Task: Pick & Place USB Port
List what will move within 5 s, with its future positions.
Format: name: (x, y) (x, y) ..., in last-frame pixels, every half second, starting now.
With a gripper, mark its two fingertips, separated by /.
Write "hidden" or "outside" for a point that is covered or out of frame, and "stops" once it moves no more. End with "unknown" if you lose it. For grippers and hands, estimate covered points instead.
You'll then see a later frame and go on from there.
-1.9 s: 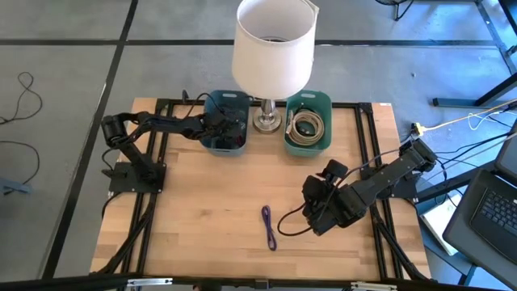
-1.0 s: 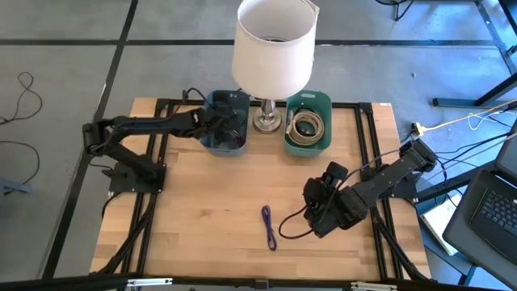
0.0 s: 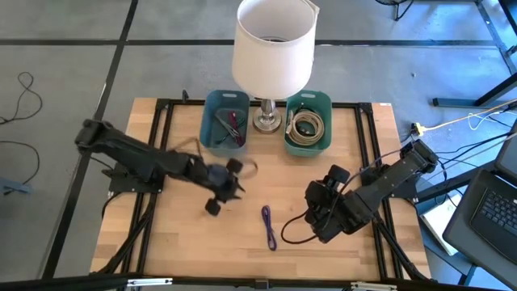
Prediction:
purple USB cable: (268, 227) (268, 227) (268, 227) (268, 227) (270, 228) (274, 217) (258, 183) (246, 162) (233, 140) (225, 128) (225, 128)
robot's left gripper: (244, 191)/(241, 197) (258, 211)/(254, 214) (268, 219)/(263, 221) (270, 224)/(264, 228) (272, 224)/(267, 227) (272, 215)/(272, 216) (255, 180)/(255, 180) (225, 130)/(225, 131) (228, 118)/(228, 118) (227, 123)/(227, 123) (225, 122)/(224, 124)

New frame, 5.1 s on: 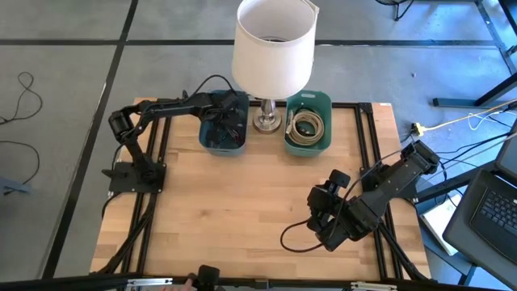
robot's left gripper: (224, 120)/(223, 123) (220, 113)/(218, 118) (194, 118)/(194, 124) (189, 180)/(189, 186) (226, 204)/(225, 210) (220, 176)/(220, 177) (197, 170)/(197, 170) (197, 172)/(197, 172) (202, 173)/(202, 173) (205, 165)/(205, 165) (206, 160)/(206, 160)
robot's right gripper: (310, 198)/(316, 186) (310, 198)/(316, 186) (311, 198)/(317, 186) (312, 215)/(318, 203) (279, 204)/(284, 192) (291, 176)/(293, 171) (322, 184)/(322, 183) (322, 194)/(322, 194) (320, 187)/(320, 186) (317, 170)/(317, 169) (324, 162)/(324, 161)

